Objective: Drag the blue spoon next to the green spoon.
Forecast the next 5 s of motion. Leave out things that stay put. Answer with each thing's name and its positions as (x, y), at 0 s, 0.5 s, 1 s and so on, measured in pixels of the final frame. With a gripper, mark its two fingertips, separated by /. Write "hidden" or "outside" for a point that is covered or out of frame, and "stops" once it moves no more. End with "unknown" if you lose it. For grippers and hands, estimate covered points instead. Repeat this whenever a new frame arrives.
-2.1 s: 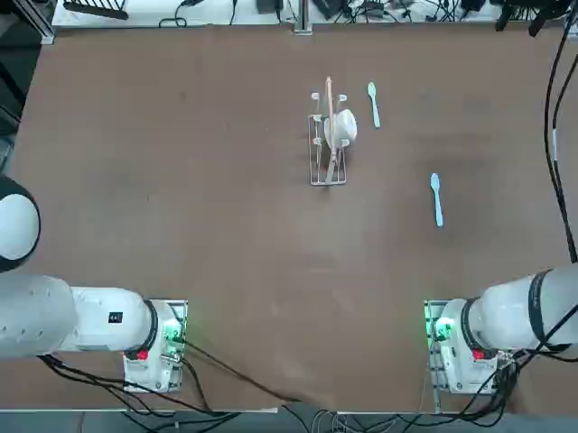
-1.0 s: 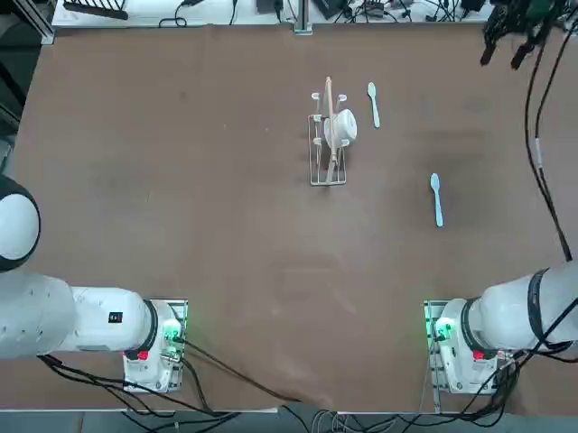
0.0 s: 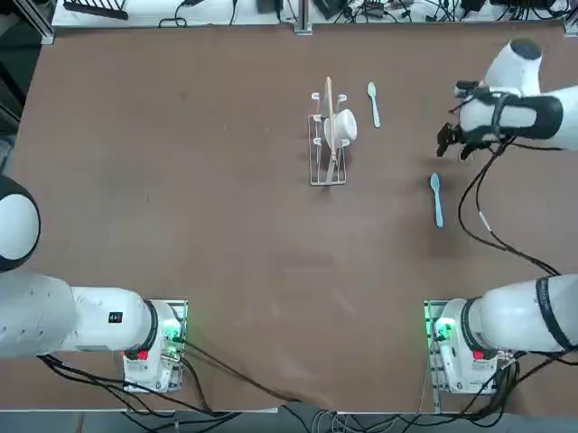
blue spoon: (437, 199) (437, 199) (437, 199) (437, 199) (437, 199) (437, 199) (437, 199) (436, 190) (437, 161) (437, 133) (427, 107)
right gripper: (439, 155)/(462, 159) (429, 174)/(452, 177) (429, 184)/(450, 187) (428, 195)/(449, 197) (432, 196)/(444, 198) (434, 198)/(441, 199) (434, 198)/(441, 199) (434, 188)/(441, 190) (433, 160)/(441, 161) (433, 132)/(441, 133) (423, 106)/(431, 107)

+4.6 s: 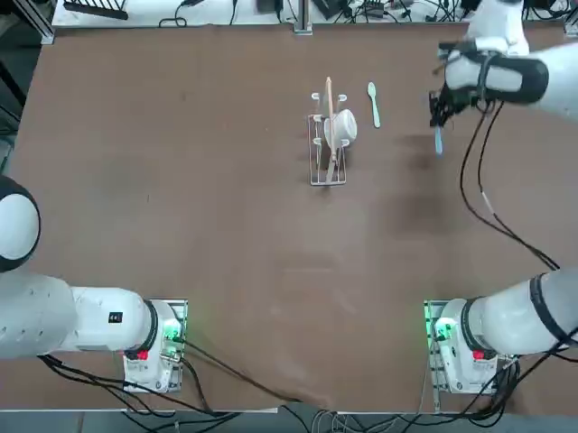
blue spoon: (437, 125) (424, 101) (411, 92) (400, 97) (396, 101) stops
right gripper: (433, 124)/(441, 125) (420, 100)/(427, 101) (408, 91)/(415, 92) (397, 97)/(404, 97) (392, 100)/(399, 101) (392, 92)/(402, 93) (394, 75)/(409, 76) (395, 58)/(416, 59) outside outside outside

